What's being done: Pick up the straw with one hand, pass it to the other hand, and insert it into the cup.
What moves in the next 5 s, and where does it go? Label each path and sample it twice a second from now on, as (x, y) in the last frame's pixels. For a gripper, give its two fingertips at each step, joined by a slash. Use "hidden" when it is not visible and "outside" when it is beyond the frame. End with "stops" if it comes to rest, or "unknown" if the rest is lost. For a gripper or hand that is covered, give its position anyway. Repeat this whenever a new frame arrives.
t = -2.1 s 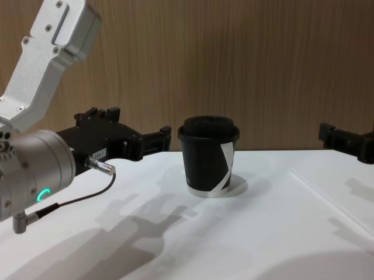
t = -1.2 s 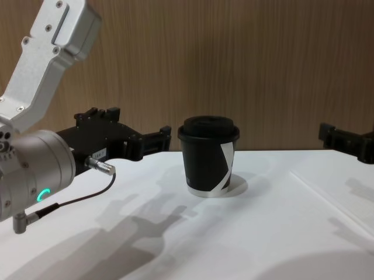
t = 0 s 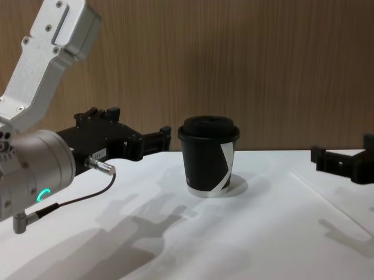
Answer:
white straw: (335, 204) (335, 204) (335, 204) (335, 204) (335, 204) (335, 204) (335, 204) (328, 201) (324, 194) (335, 162) (336, 119)
right gripper: (315, 155)/(368, 142) (314, 169)/(365, 155) (318, 187)/(367, 172) (322, 199)/(370, 184) (325, 210)/(372, 195) (328, 213)/(367, 201) (330, 216)/(362, 206) (341, 215)/(358, 209) (351, 210)/(357, 207) (361, 180)/(366, 177) (364, 142)/(370, 139)

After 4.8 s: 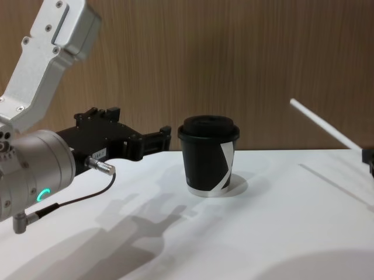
white straw: (340, 136) (329, 93) (311, 68) (301, 53) (297, 47) (297, 47) (297, 47) (298, 47) (299, 47) stops
left gripper: (167, 138)/(115, 116) (167, 138)/(115, 116) (168, 136)/(117, 115) (175, 129)/(124, 110) (189, 107)/(139, 96) (207, 67)/(157, 68) (223, 37)/(175, 42) (236, 18)/(195, 18) (250, 2)/(213, 0) (262, 0)/(226, 0) (256, 1)/(221, 0)
right gripper: (366, 157)/(372, 155) (361, 119)/(367, 116) (348, 99)/(354, 94) (339, 87)/(346, 81) (335, 81)/(342, 74) stops

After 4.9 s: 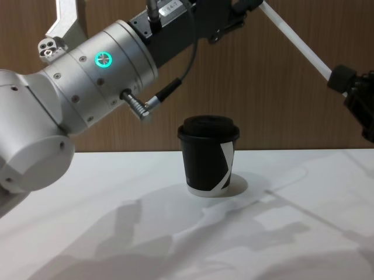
white straw: (302, 47) (299, 47) (299, 47) (299, 47) (300, 47) (302, 47) (304, 47) (307, 49) (305, 57) (285, 66) (253, 53)
left gripper: (258, 0)/(222, 0) (251, 6)/(217, 0) (252, 27)/(220, 0) (261, 31)/(237, 0) (268, 31)/(252, 0) (275, 20)/(264, 1) (282, 9)/(276, 2) (282, 10)/(276, 3) (282, 14)/(274, 9) (273, 17)/(265, 14) (249, 7)/(241, 6)
right gripper: (334, 80)/(341, 72) (334, 80)/(341, 72) (334, 80)/(341, 72) (334, 80)/(341, 72) (334, 80)/(341, 72) (334, 80)/(341, 72) (334, 80)/(341, 72) (328, 81)/(342, 70) (317, 86)/(346, 64) (312, 91)/(352, 61) (311, 93)/(354, 61)

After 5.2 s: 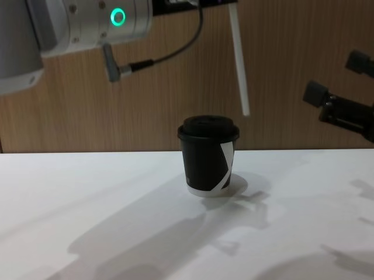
white straw: (237, 43) (216, 23) (214, 31) (213, 38) (213, 44) (215, 56) (220, 77) (224, 97) (222, 105) (219, 113) (219, 115)
left gripper: (236, 0)/(228, 0) (216, 0)/(209, 0) (215, 0)/(208, 0) (215, 0)/(208, 0) (220, 5)/(211, 5) (223, 15)/(213, 14) (227, 23)/(208, 23) (234, 28)/(197, 27) (238, 37)/(196, 32) (242, 45)/(194, 36) (242, 47)/(194, 40)
right gripper: (311, 93)/(354, 61) (311, 93)/(354, 61) (311, 93)/(354, 61) (311, 93)/(354, 61) (311, 93)/(354, 61) (311, 93)/(354, 61) (311, 93)/(354, 61) (310, 87)/(353, 58) (308, 73)/(351, 50) (305, 59)/(350, 42) (302, 54)/(347, 45)

